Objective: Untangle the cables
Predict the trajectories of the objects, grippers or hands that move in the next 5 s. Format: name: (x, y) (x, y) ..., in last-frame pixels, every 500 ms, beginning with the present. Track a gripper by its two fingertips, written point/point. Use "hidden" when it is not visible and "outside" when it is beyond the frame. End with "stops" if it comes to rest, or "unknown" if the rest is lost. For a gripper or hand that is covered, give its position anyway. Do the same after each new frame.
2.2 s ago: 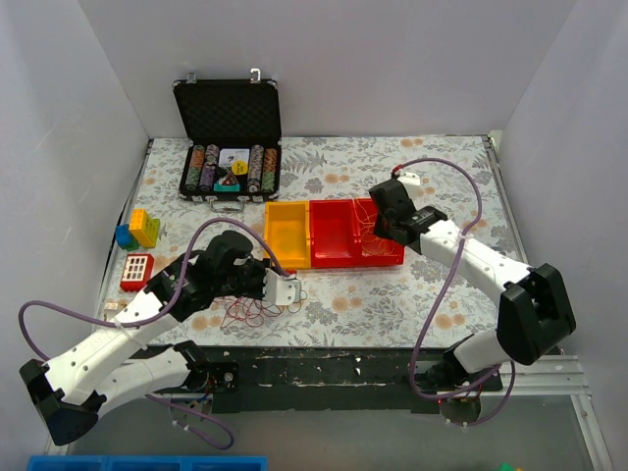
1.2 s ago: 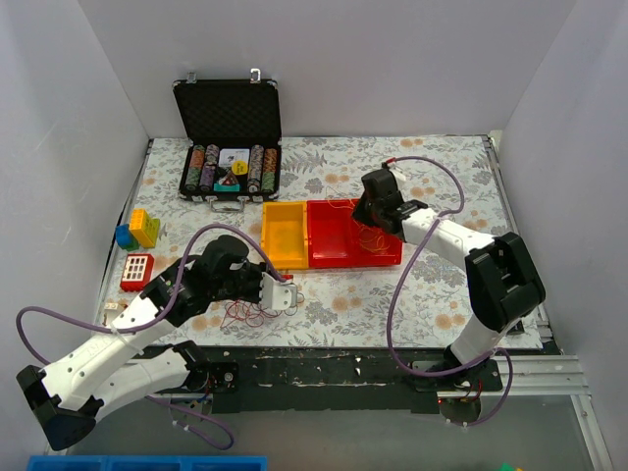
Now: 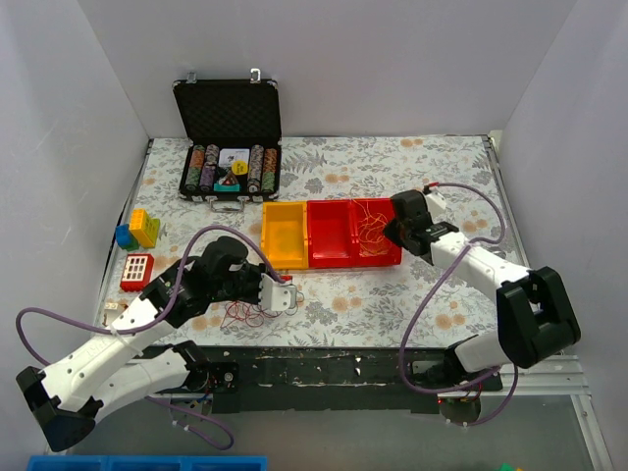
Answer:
thin black cable: (287, 300) (287, 300) (287, 300) (287, 300) (287, 300) (287, 300) (287, 300) (287, 300) (293, 296) (296, 292) (296, 290)
robot's left gripper: (267, 276)/(267, 278) (268, 276)/(268, 278) (268, 276)/(268, 279) (268, 276)/(268, 279) (268, 276)/(267, 278) (268, 275)/(268, 277) (268, 274)/(268, 276) (268, 274)/(268, 276) (270, 272)/(270, 275) (274, 260)/(275, 262) (276, 265)/(277, 268)
robot's right gripper: (388, 231)/(388, 231) (378, 234)/(378, 234) (369, 212)/(388, 223) (340, 173)/(365, 179) (347, 184)/(351, 185) (370, 196)/(370, 196) (372, 226)/(372, 226) (358, 207)/(371, 209) (357, 184)/(377, 186) (319, 291)/(332, 277) (296, 302)/(306, 283)

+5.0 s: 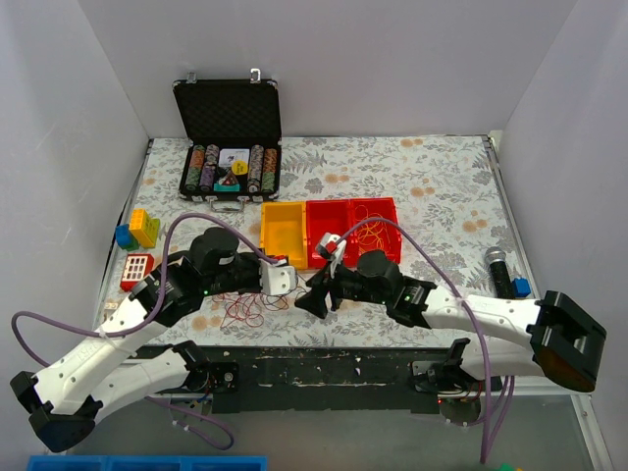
thin black cable: (296, 289) (303, 289) (315, 293) (336, 304) (339, 276) (323, 229) (311, 221) (302, 213) (311, 201) (325, 196) (324, 237)
purple cable: (270, 290) (277, 274) (280, 249) (242, 219) (236, 205) (254, 216) (256, 233) (258, 254) (258, 271) (259, 265) (253, 250)
dark purple cable: hidden hidden (257, 275) (248, 287) (241, 311) (237, 333) stops
robot's left gripper: (276, 265)/(277, 268) (278, 261)/(278, 263) (264, 199)/(266, 201) (203, 112)/(209, 115) (218, 140)/(224, 144) (245, 188)/(248, 193) (241, 198)/(244, 202) stops
robot's right gripper: (295, 301)/(305, 283) (297, 286)/(297, 286) (329, 314)/(329, 314) (359, 325)/(359, 325) (349, 284)/(349, 284) (321, 214)/(321, 214) (318, 186)/(318, 186) (316, 190)/(316, 190) (331, 178)/(331, 178) (333, 178)/(333, 178) (333, 219)/(333, 219)

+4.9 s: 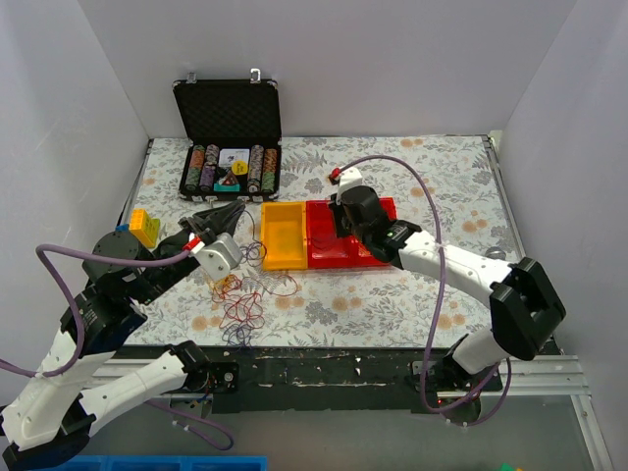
purple cable: (252, 246) (260, 274) (298, 253) (323, 243) (327, 235) stops
robot's left gripper: (244, 200)/(247, 203) (250, 200)/(252, 204) (297, 203)/(298, 204) (324, 191)/(325, 193) (328, 158)/(329, 160) (326, 195)/(327, 197) (316, 218)/(324, 229) (301, 196)/(321, 223) (211, 213)/(236, 236) (211, 255)/(232, 274) (219, 260)/(234, 276)
robot's right gripper: (333, 216)/(333, 216) (316, 224)/(327, 220) (343, 202)/(367, 199) (375, 218)/(396, 218) (379, 218)/(399, 219) (380, 219)/(400, 219) (383, 219)/(402, 220) (379, 224)/(398, 224) (346, 242)/(365, 238) (290, 283)/(310, 271) (258, 291)/(277, 276)

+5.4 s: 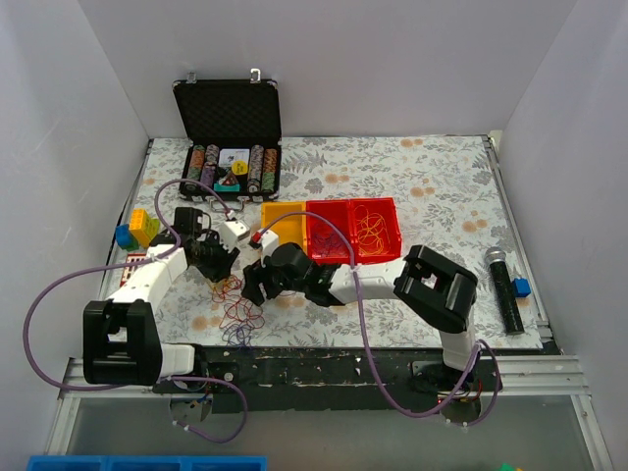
yellow cable: (224, 287) (223, 281) (225, 270) (227, 264) (227, 262) (226, 235) (213, 176) (176, 100) (165, 95) (184, 139) (202, 183)
red cable: (245, 301) (245, 301) (247, 295) (245, 291) (241, 291) (245, 285) (259, 273) (248, 245) (234, 242) (243, 251) (253, 261)
robot's left gripper: (223, 269)/(229, 275) (227, 263)/(228, 264) (224, 248)/(225, 249) (225, 242)/(226, 243) (224, 243)/(225, 244) (214, 203)/(215, 204) (180, 124)/(181, 125) (114, 5)/(117, 6) outside (194, 155)/(196, 156) (191, 163)/(192, 164)
robot's right gripper: (243, 292)/(259, 278) (264, 292)/(264, 292) (310, 287)/(310, 287) (268, 284)/(281, 273) (242, 299)/(253, 287) (263, 299)/(263, 299) (290, 313)/(290, 313) (290, 311)/(290, 311) (290, 310)/(290, 310) (316, 299)/(322, 295) (265, 327)/(282, 302)

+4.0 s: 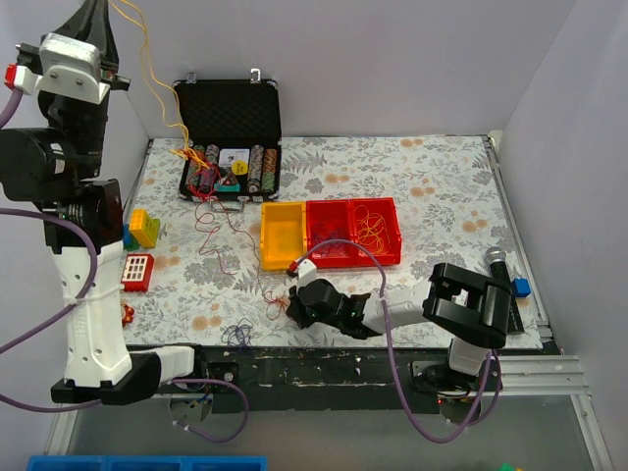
yellow cable: (165, 94) (183, 138) (202, 182) (211, 204) (211, 206) (212, 209) (217, 215) (220, 212) (220, 207) (218, 206) (215, 209)
red cable: (234, 241) (243, 251) (253, 260) (259, 266) (263, 269) (266, 271) (268, 275) (271, 278) (273, 281) (272, 280) (269, 278)
dark purple cable: (237, 333) (237, 333) (237, 333) (245, 315) (264, 268) (288, 228) (327, 221) (329, 236) (329, 236) hidden hidden
robot's left gripper: outside (194, 156)/(196, 157) (191, 163)/(192, 164) (187, 172)/(188, 172) (186, 173)/(188, 174) (188, 177)/(189, 178) (197, 182)/(199, 183) (203, 181)/(204, 182) (198, 172)/(200, 174) stops
robot's right gripper: (290, 310)/(290, 310) (316, 299)/(323, 295) (264, 328)/(281, 302) (244, 346)/(253, 325) (249, 319)/(249, 319) (294, 220)/(294, 220) (334, 201)/(334, 201) (314, 218)/(331, 209) (263, 268)/(277, 247) (247, 267)/(259, 247) (244, 254)/(244, 254)

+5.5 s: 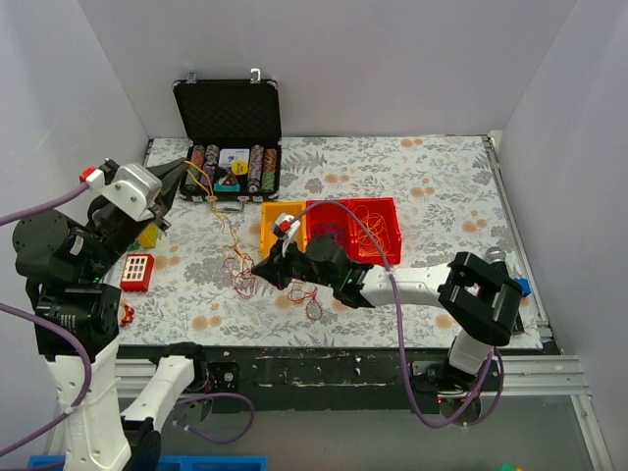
yellow cable: (216, 208) (210, 164) (233, 181) (341, 191) (368, 213) (373, 224) (372, 230) stops
red cable: (272, 283) (274, 294) (280, 295) (281, 310) stops
robot's left gripper: (186, 157)/(188, 159) (144, 89)/(147, 91) (199, 106)/(201, 108) (333, 145)/(334, 146) (377, 175)/(377, 176) (378, 189)/(379, 190) (367, 214)/(367, 215) (359, 202)/(370, 219) (343, 184)/(359, 207) (276, 223)/(292, 256) (259, 269)/(274, 296)
robot's right gripper: (252, 269)/(252, 269) (281, 306)/(281, 306) (284, 293)/(284, 292) (311, 285)/(322, 272) (384, 234)/(402, 224) (403, 229)/(421, 225) (406, 227)/(424, 224) (394, 234)/(413, 231) (378, 239)/(396, 235) (318, 286)/(337, 271) (308, 299)/(325, 284)

